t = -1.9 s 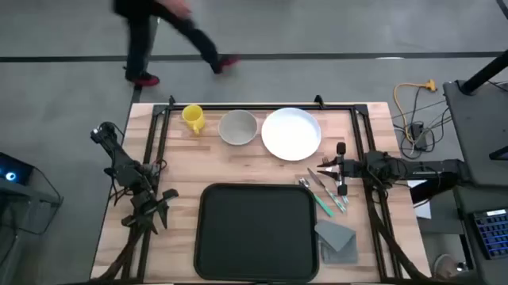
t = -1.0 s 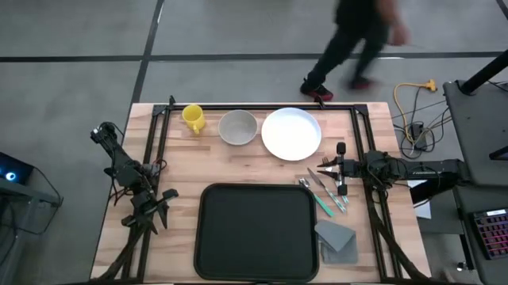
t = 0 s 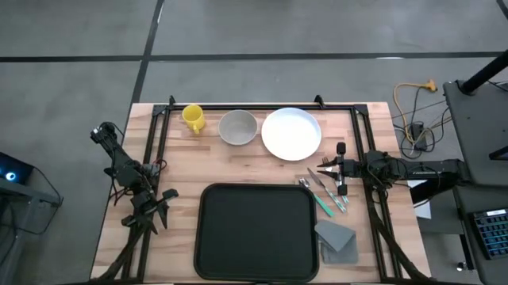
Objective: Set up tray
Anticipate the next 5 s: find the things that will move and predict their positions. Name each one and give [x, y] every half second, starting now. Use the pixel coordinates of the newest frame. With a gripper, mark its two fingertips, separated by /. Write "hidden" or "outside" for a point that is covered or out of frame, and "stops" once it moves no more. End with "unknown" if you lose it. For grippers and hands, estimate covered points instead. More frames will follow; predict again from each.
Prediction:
robot's left gripper: [166, 229]/[158, 234] [166, 229]/[158, 234] [166, 229]/[158, 234] [166, 229]/[158, 234] [166, 229]/[158, 234] [166, 229]/[158, 234] [166, 229]/[158, 234] [166, 229]/[159, 234] [176, 203]/[172, 211] [178, 175]/[178, 184] [171, 154]/[172, 163]

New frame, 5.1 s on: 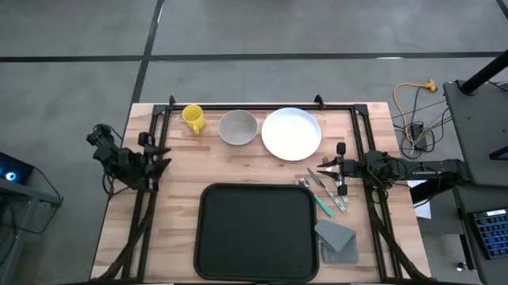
robot's left gripper: [171, 152]/[172, 160] [175, 147]/[176, 155] [187, 142]/[188, 150] [198, 126]/[201, 130] [196, 125]/[200, 127] [198, 115]/[202, 117] [199, 115]/[204, 117] [197, 114]/[202, 116] [195, 120]/[200, 122] stops

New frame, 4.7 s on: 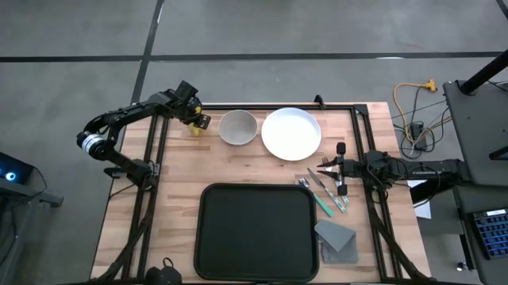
yellow mug: [193, 120] [194, 120] [196, 120] [203, 124] [214, 139] [217, 157] [217, 171] [216, 184] [215, 195] stops
robot's left gripper: [197, 120]/[201, 122] [197, 120]/[201, 123] [198, 123]/[199, 124] [207, 128]/[207, 128] [217, 142]/[217, 142] [220, 164]/[220, 164] [221, 184]/[221, 184] [218, 199]/[218, 199] [215, 201]/[215, 201] stops

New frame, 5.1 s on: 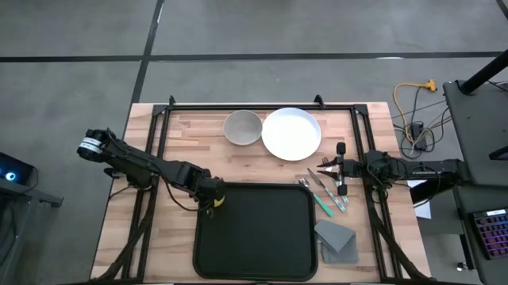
robot's left gripper: [213, 199]/[213, 203] [218, 199]/[218, 204] [225, 198]/[225, 203] [228, 195]/[227, 200] [221, 189]/[219, 195] [213, 176]/[212, 181] [208, 175]/[207, 180] [202, 177]/[200, 183] [190, 174]/[188, 180] [193, 174]/[192, 180] [196, 176]/[194, 182]

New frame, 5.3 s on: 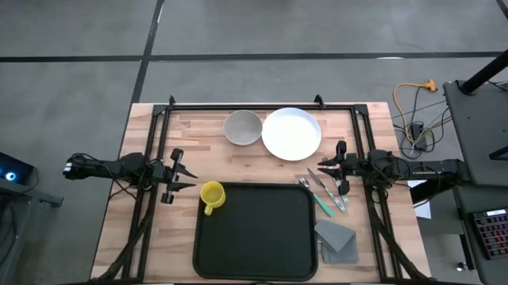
robot's right gripper: [317, 168]/[317, 165] [322, 161]/[322, 158] [321, 153]/[322, 149] [309, 156]/[309, 152] [302, 155]/[302, 149] [297, 161]/[297, 153] [291, 165]/[291, 156] [290, 161]/[290, 154] [292, 159]/[292, 153] [295, 155]/[295, 154] [299, 150]/[299, 150]

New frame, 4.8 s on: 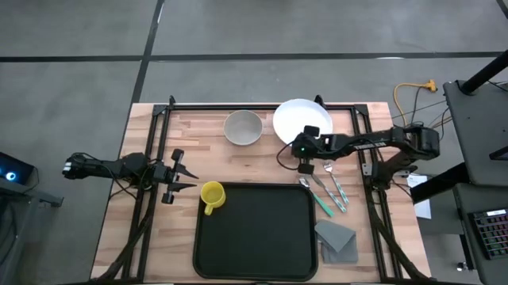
white plate: [302, 125] [295, 135] [279, 167] [264, 200] [258, 216] [251, 229] [244, 235] [237, 237] [232, 238] stops
robot's right gripper: [298, 149]/[298, 149] [299, 162]/[299, 162] [293, 192]/[293, 192] [289, 220]/[289, 220] [286, 237]/[286, 237] [283, 241]/[283, 241] [275, 245]/[275, 245] [269, 248]/[269, 248] [266, 247]/[266, 247] [263, 249]/[263, 249] [262, 249]/[261, 249]

